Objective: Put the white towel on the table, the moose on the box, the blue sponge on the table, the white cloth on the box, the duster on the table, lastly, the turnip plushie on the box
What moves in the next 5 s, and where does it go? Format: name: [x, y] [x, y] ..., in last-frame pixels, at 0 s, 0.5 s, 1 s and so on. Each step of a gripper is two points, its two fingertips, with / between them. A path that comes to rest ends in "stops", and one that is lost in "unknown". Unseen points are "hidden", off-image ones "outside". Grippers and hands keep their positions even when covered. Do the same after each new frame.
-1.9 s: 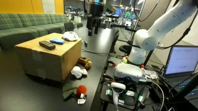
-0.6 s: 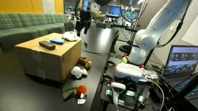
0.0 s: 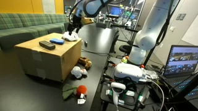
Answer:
white towel: [70, 36] [70, 36] [70, 36] [70, 36] [70, 36] [74, 35] [84, 34] [89, 45] [91, 50] [92, 55] [92, 56]
gripper: [76, 33]/[70, 35] [76, 33]/[69, 35] [75, 35]/[68, 37] [75, 38]/[69, 39] [73, 38]/[71, 38] [78, 36]/[77, 36] [89, 33]/[88, 34] [93, 42]/[92, 42] [93, 47]/[92, 48] [93, 48]/[91, 49] [93, 48]/[88, 50]

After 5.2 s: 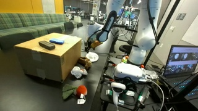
brown moose plushie: [85, 63] [85, 63] [85, 63] [85, 63] [85, 63] [85, 63] [85, 63] [85, 62] [85, 55] [84, 43] [80, 38]
gripper: [94, 50]/[88, 53] [94, 57]/[89, 60] [93, 61]/[88, 64] [90, 62]/[85, 65] [89, 61]/[84, 65] [90, 61]/[86, 64] [89, 64]/[87, 65] [88, 62]/[87, 63] [88, 56]/[87, 57] [86, 44]/[86, 44] [84, 35]/[83, 35]

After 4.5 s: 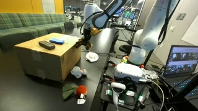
brown moose plushie: [84, 43] [80, 38] [76, 34] [72, 38] stops
gripper: [86, 45]/[86, 45] [84, 35]/[83, 35] [80, 35]/[78, 35] [75, 39]/[74, 39] [74, 39]/[73, 39] [74, 35]/[68, 37] [68, 31]/[60, 32] [65, 37]/[58, 40] [65, 41]/[59, 44] [63, 40]/[58, 43] [61, 38]/[56, 41]

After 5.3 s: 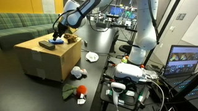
blue sponge: [56, 42] [56, 42] [57, 42] [58, 42] [60, 42] [61, 43] [64, 44] [66, 45] [73, 45] [80, 59] [88, 63]
gripper: [59, 37]/[54, 41] [54, 40]/[51, 44] [52, 36]/[49, 41] [55, 36]/[53, 41] [57, 39]/[54, 44] [58, 41]/[57, 45] [60, 42]/[59, 43] [62, 43]/[62, 43] [68, 45]/[68, 45] [77, 46]/[77, 46] [85, 47]/[85, 48]

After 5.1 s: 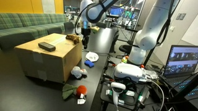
white cloth with red mark: [79, 72] [79, 72] [79, 72] [79, 72] [79, 72] [79, 72] [79, 72] [78, 72] [78, 72] [78, 70] [75, 60]
gripper: [86, 48]/[85, 49] [90, 56]/[88, 60] [87, 64]/[84, 70] [82, 72]/[79, 77] [81, 70]/[78, 74] [81, 68]/[79, 73] [81, 68]/[79, 73] [80, 71]/[78, 75] [79, 74]/[78, 77] [78, 73]/[78, 73] [79, 63]/[79, 64]

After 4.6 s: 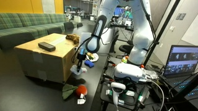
white cloth with red mark: [78, 70] [74, 58] [70, 45] [65, 36] [60, 38] [57, 38] stops
gripper: [78, 71]/[78, 72] [79, 60]/[79, 60] [75, 43]/[74, 43] [66, 38]/[65, 38] [59, 42]/[59, 42] [59, 39]/[57, 40] [62, 34]/[55, 37] [56, 28]/[47, 31] [52, 34]/[41, 36] [52, 42]/[41, 45] [52, 46]/[41, 50]

